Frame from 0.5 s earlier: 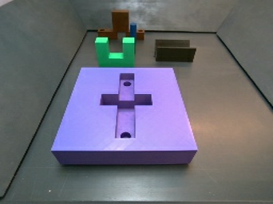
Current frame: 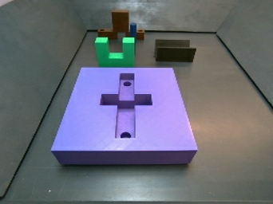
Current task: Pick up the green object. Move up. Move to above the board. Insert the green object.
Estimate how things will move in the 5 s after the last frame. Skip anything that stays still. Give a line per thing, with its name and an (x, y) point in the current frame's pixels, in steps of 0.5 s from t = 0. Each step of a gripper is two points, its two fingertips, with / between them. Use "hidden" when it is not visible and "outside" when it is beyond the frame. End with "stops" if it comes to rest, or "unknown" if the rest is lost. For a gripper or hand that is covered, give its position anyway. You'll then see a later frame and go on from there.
green U-shaped block: (115, 54) (115, 54) (115, 54) (115, 54) (116, 53) (117, 53) (117, 49) (115, 43) hidden hidden hidden
gripper: outside (149, 20)/(118, 20) (148, 34)/(116, 33) (146, 45)/(116, 43) (138, 50)/(124, 50) (137, 52)/(123, 51) (138, 51)/(124, 50) (137, 47)/(123, 46) (136, 7)/(120, 7) outside outside

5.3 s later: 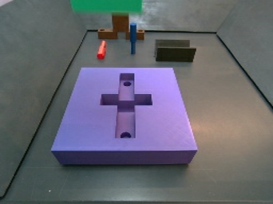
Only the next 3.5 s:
green U-shaped block: (105, 0) (125, 33) (132, 61) (129, 74) (124, 78) (122, 81) (123, 88) (124, 93)
gripper: outside (163, 8)/(136, 10) (168, 53)/(145, 55) (161, 65)/(139, 66) (154, 70)/(133, 71) (153, 72)/(132, 73) (152, 82)/(133, 83) (152, 89)/(133, 90)

